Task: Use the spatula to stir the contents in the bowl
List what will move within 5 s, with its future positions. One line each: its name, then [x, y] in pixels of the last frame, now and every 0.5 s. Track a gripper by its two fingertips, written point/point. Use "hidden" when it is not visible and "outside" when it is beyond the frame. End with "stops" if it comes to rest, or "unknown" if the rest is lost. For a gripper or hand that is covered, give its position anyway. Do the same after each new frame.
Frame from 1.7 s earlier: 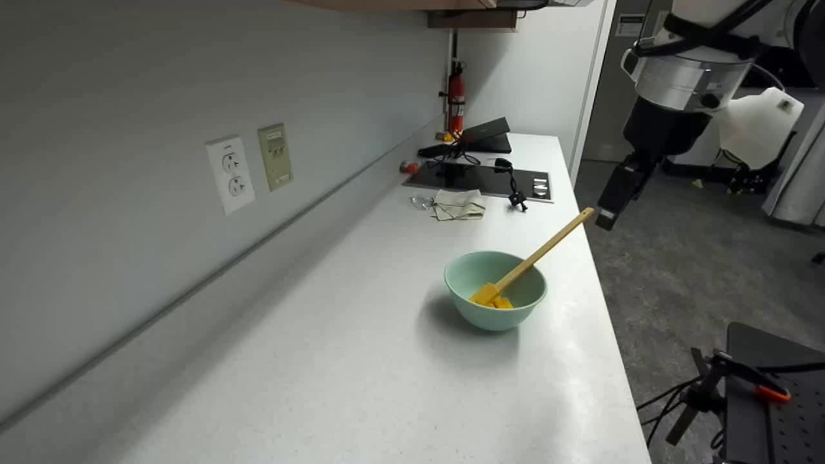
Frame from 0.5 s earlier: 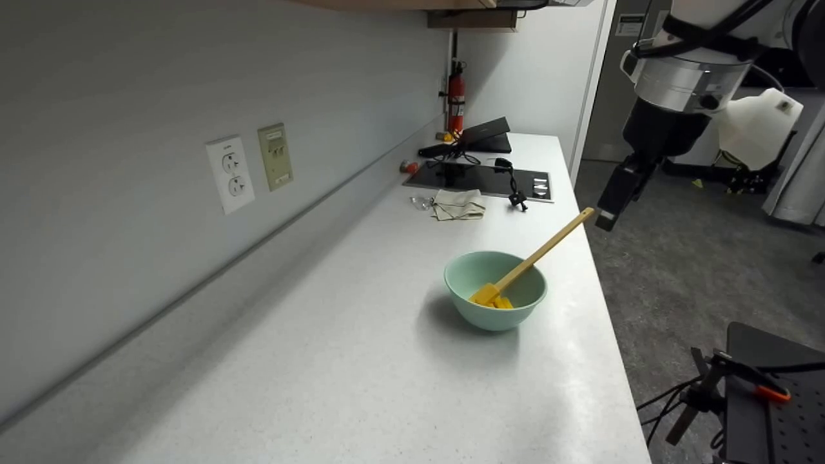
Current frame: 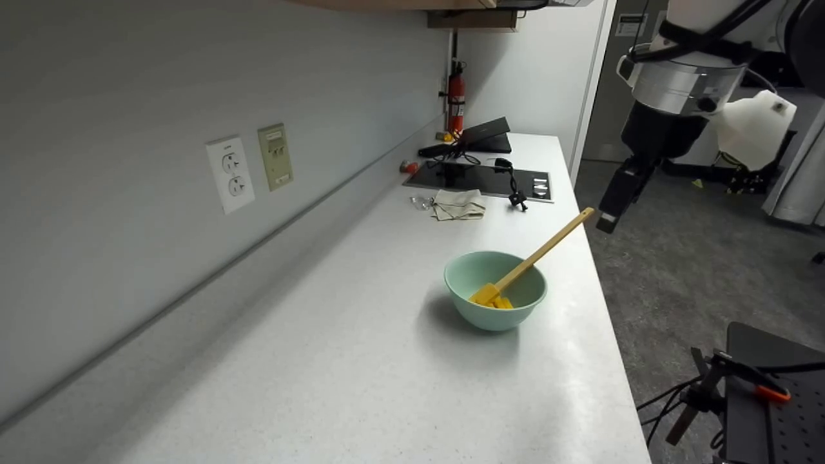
gripper: [629, 200]/[605, 228] [609, 196]/[600, 226] [581, 197]/[594, 227] [572, 201]/[591, 230] [561, 200]/[583, 232] [544, 213]/[573, 246] [536, 213]/[568, 244] [536, 201]/[568, 231] [546, 205]/[581, 232] [552, 211]/[589, 233] [560, 222]/[587, 238]

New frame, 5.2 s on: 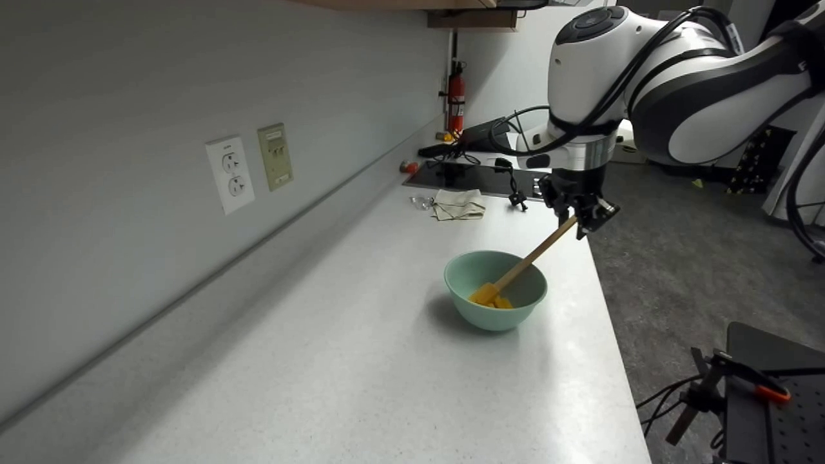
yellow spatula with wooden handle: [520, 266] [521, 266] [497, 255] [496, 256] [494, 257] [493, 259] [491, 260] [480, 252] [482, 252] [488, 256] [493, 259]
mint green bowl: [495, 290] [494, 290] [487, 291] [484, 291] [481, 291] [477, 291] stops
yellow food pieces: [495, 303] [494, 303] [484, 302] [482, 302] [480, 303] [476, 303] [473, 303] [469, 304] [470, 304] stops
gripper: [564, 225]/[582, 236] [566, 228]/[574, 233] [542, 210]/[549, 215] [521, 202]/[529, 207] [510, 197]/[518, 202] [526, 210]/[534, 214] [525, 211]/[532, 217] [518, 201]/[525, 206] [516, 195]/[523, 200] [517, 194]/[525, 199] [526, 205]/[533, 209]

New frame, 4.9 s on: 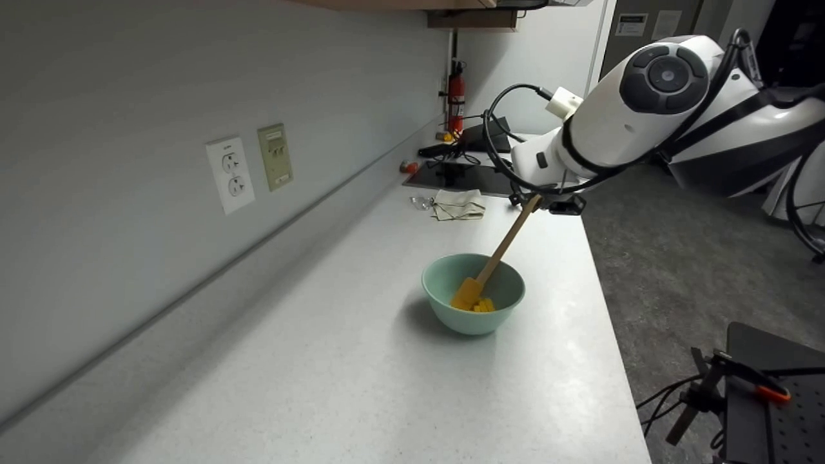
yellow spatula with wooden handle: [494, 259] [489, 258] [484, 256] [478, 252] [481, 244] [502, 252] [511, 264] [510, 277] [503, 281] [496, 276] [489, 271]
mint green bowl: [473, 293] [474, 295] [474, 297] [473, 300] [472, 300] [475, 296] [481, 299] [475, 310] [464, 316] stops
yellow food pieces: [476, 305] [476, 308] [476, 310] [474, 312] [473, 312] [480, 306] [487, 312] [480, 325] [465, 335] stops
gripper: [524, 203]/[532, 208] [533, 214]/[541, 219] [532, 214]/[540, 219] [518, 198]/[526, 203] [517, 186]/[525, 191] [531, 190]/[539, 194] [539, 204]/[547, 207] [546, 221]/[554, 226] [542, 222]/[551, 227] [536, 217]/[545, 222] [519, 207]/[527, 212]

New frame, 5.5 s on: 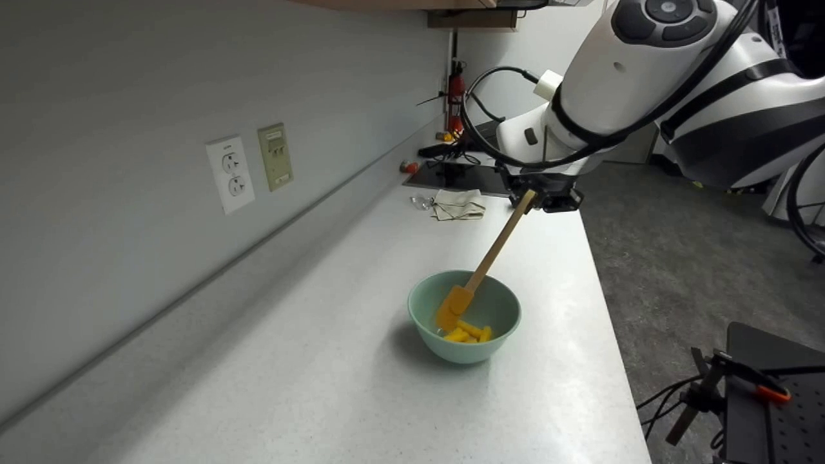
yellow spatula with wooden handle: [482, 267] [486, 275] [485, 277] [481, 275] [477, 272] [473, 269] [479, 275] [488, 283] [499, 286] [495, 282] [482, 273]
gripper: [516, 204]/[525, 209] [516, 210]/[525, 215] [520, 217]/[528, 222] [512, 209]/[520, 214] [510, 204]/[518, 209] [506, 204]/[513, 209] [507, 206]/[514, 211] [518, 218]/[527, 223] [534, 232]/[543, 236] [531, 229]/[540, 234] [523, 223]/[531, 228]

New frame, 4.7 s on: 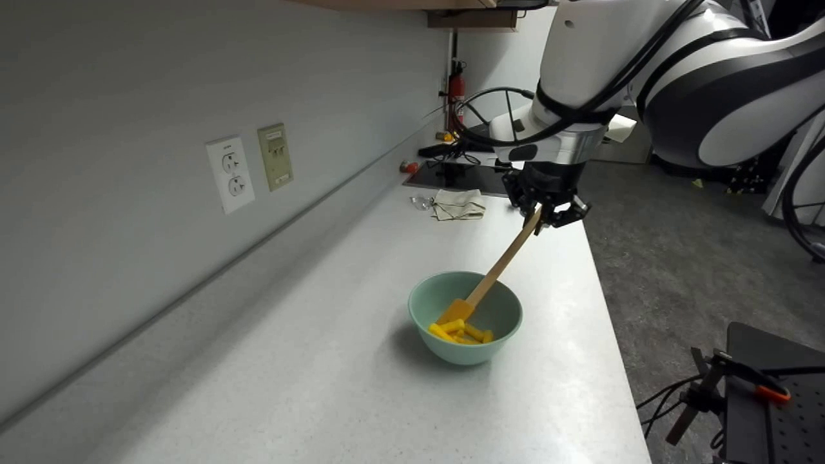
yellow spatula with wooden handle: [489, 277] [474, 265] [467, 255] [466, 257] [464, 266] [465, 269] [476, 280] [482, 286] [479, 285] [474, 276] [471, 265]
gripper: [527, 225]/[536, 230] [512, 213]/[520, 218] [500, 193]/[507, 198] [496, 192]/[504, 196] [493, 199]/[501, 203] [491, 199]/[499, 204] [498, 210]/[506, 214] [504, 224]/[513, 229] [505, 225]/[513, 229] [495, 205]/[503, 210] [495, 196]/[502, 200]

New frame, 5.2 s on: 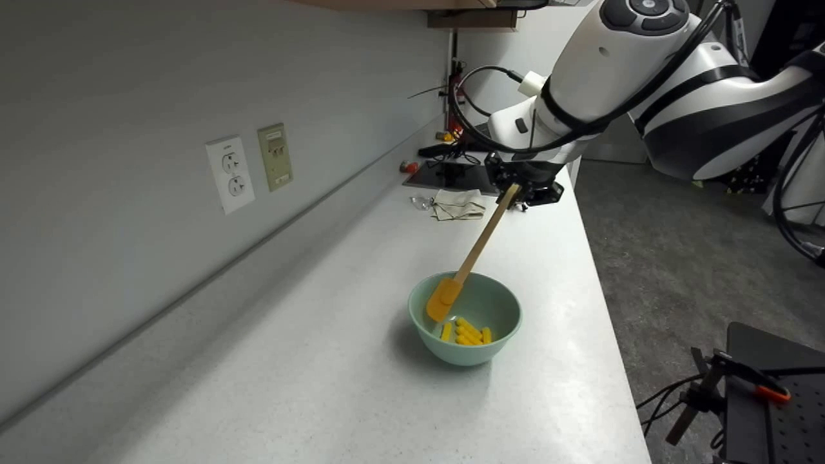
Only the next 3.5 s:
yellow spatula with wooden handle: [469, 260] [476, 273] [483, 284] stops
gripper: [499, 200]/[507, 204] [514, 214]/[522, 218] [514, 224]/[531, 235] [502, 211]/[540, 239] [503, 199]/[538, 229] [520, 169]/[547, 198] [558, 158]/[581, 181] [574, 138]/[585, 153]

